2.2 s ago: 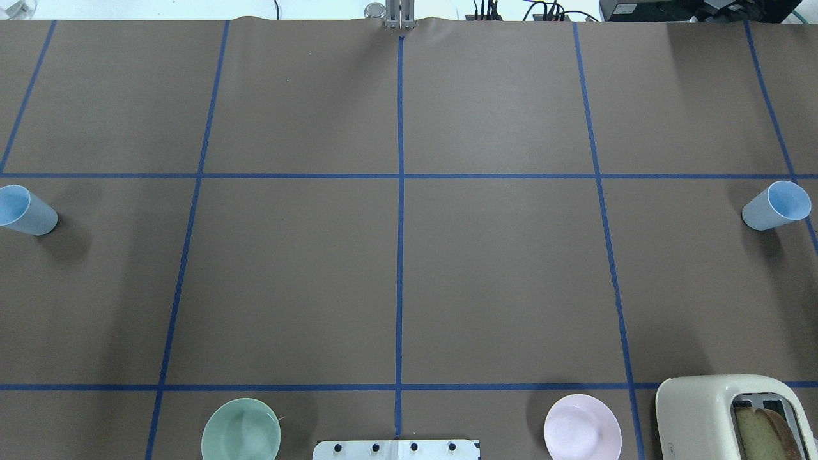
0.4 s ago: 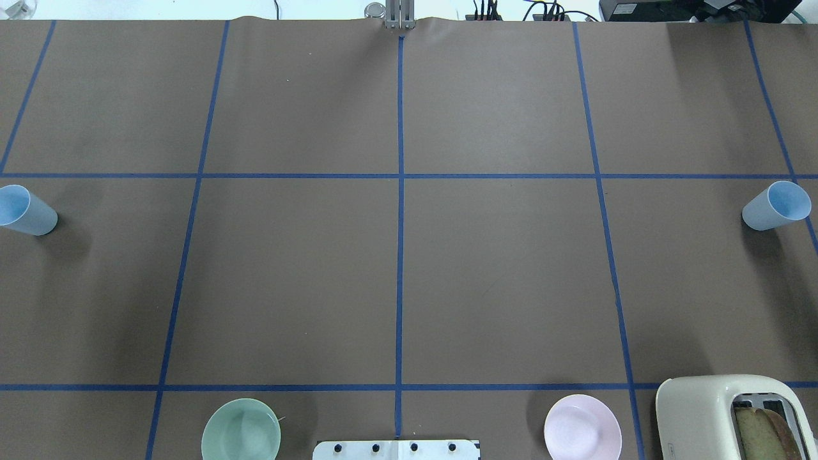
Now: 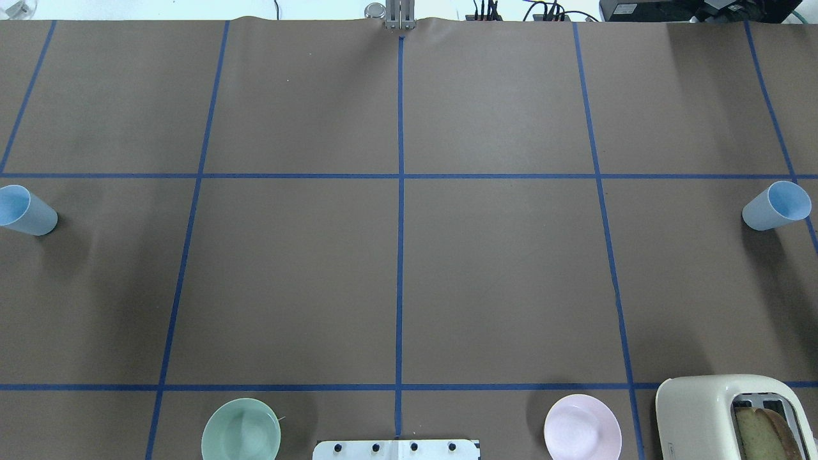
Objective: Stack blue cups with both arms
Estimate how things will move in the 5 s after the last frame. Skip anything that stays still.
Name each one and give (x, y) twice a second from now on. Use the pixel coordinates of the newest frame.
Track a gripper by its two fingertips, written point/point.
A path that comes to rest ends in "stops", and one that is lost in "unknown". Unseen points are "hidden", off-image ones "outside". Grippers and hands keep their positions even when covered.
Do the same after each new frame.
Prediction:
light blue cup: (24, 210) (24, 210) (24, 210) (24, 210) (24, 210) (24, 210) (24, 210) (25, 209) (60, 188) (132, 168) (238, 177)
robot's left gripper: outside outside outside outside/(6, 188) outside/(6, 195) outside/(12, 207) outside/(9, 208) (1, 206)/(3, 206) (21, 187)/(23, 187) (110, 166)/(112, 166) (222, 179)/(223, 179)
robot's right gripper: outside outside outside outside outside outside outside outside outside (814, 171)/outside (811, 179)/outside

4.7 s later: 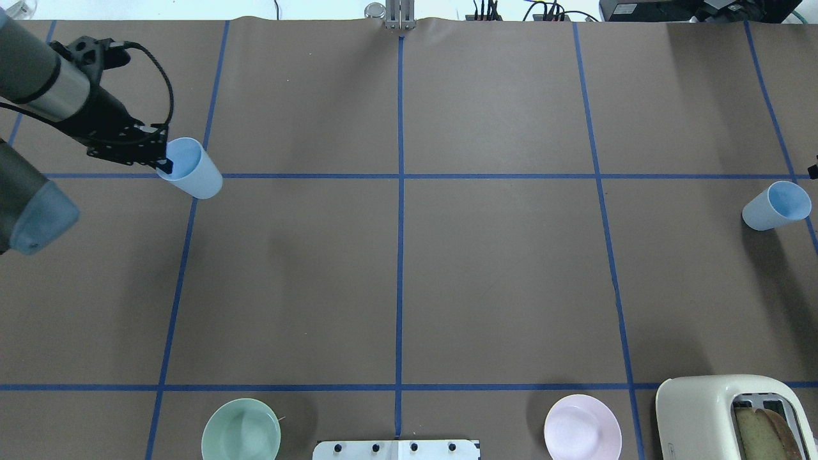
light blue cup: (189, 167) (275, 184) (319, 193) (337, 205) (346, 208) (346, 208) (348, 208) (363, 214) (382, 223) (391, 231) (394, 236)
light blue cup: (776, 206) (776, 206) (776, 206) (776, 206) (775, 205) (773, 203) (771, 200) (761, 188) (747, 169) (738, 152) (735, 146)
robot's left gripper: (168, 169)/(169, 169) (259, 186)/(260, 186) (299, 196)/(300, 196) (318, 209)/(320, 208) (325, 212)/(327, 212) (326, 212)/(327, 212) (326, 212)/(328, 212) (343, 213)/(344, 213) (367, 226)/(368, 225) (373, 233)/(374, 232) (375, 238)/(377, 238)
robot's right gripper: (811, 174)/outside (810, 184)/outside (801, 190)/outside (789, 194)/outside (787, 196)/outside (785, 195)/(815, 194) (789, 194)/(792, 194) (781, 185)/(783, 184) (762, 162)/(764, 162) (756, 143)/(758, 143) (755, 139)/(756, 139)

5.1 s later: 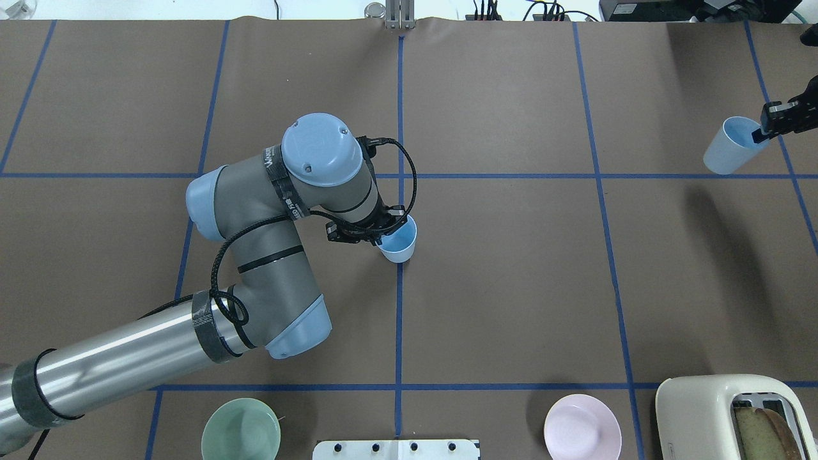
light blue cup: (735, 146) (735, 146) (734, 144) (699, 123) (658, 99) (599, 101) (538, 126) (493, 139) (458, 156) (431, 181) (404, 206)
robot's left gripper: (376, 239)/(378, 239) (378, 241)/(379, 240) (363, 243)/(397, 235) (335, 223)/(385, 214) (249, 163)/(299, 156) (139, 104)/(188, 104) (52, 83)/(100, 89) outside/(36, 96) outside outside outside
robot's right gripper: (755, 139)/(757, 139) (755, 138)/(756, 138) (754, 138)/(756, 138) (738, 107)/(740, 108) (692, 85)/(693, 85) (622, 99)/(624, 100) (561, 127)/(563, 127) (517, 141)/(519, 141) (475, 157)/(477, 158) (444, 183)/(446, 184) (423, 207)/(425, 207)

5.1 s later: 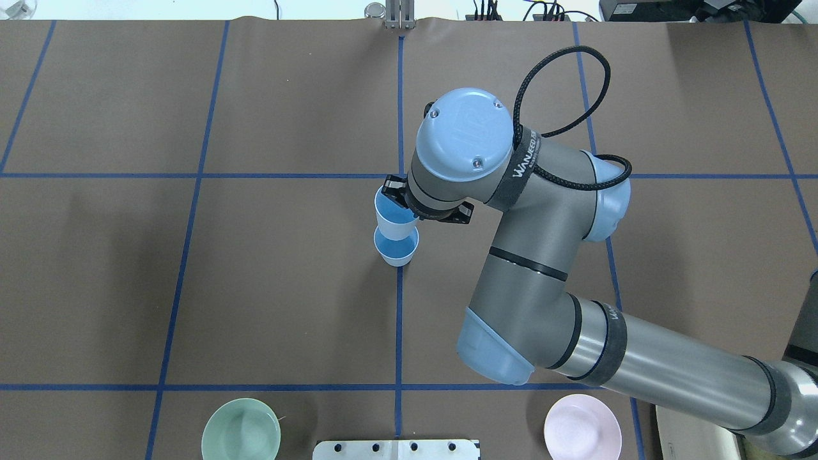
light blue cup: (396, 213) (395, 219) (394, 224) (396, 228) (398, 238) stops
robot's right gripper: (419, 212)/(421, 213) (415, 222)/(417, 223) (415, 223)/(417, 224) (417, 224)/(419, 224) (405, 215)/(435, 224) (437, 157)/(490, 171) (575, 108)/(630, 111) (722, 122)/(774, 118) outside outside outside

